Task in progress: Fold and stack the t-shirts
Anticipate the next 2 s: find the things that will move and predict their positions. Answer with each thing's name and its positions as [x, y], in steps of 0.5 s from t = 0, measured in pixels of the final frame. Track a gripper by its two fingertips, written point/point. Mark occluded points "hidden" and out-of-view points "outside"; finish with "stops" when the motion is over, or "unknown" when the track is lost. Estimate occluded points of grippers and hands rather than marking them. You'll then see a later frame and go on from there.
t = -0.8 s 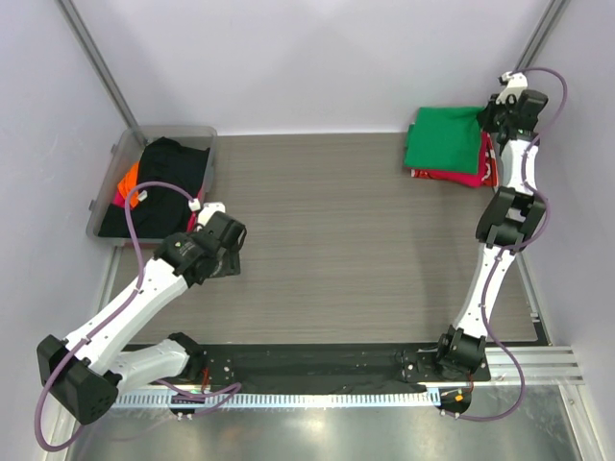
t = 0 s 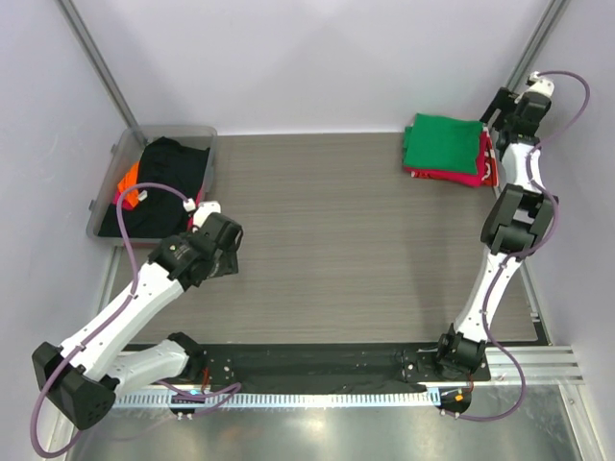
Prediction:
robot's left gripper: [201, 267]/[228, 264] [199, 266]/[225, 261] [196, 265]/[223, 260] [194, 264]/[221, 259] [175, 262]/[213, 253]
robot's right gripper: [487, 111]/[514, 121] [450, 144]/[466, 157] [475, 123]/[499, 138] [376, 159]/[401, 168] [368, 231]/[390, 239]

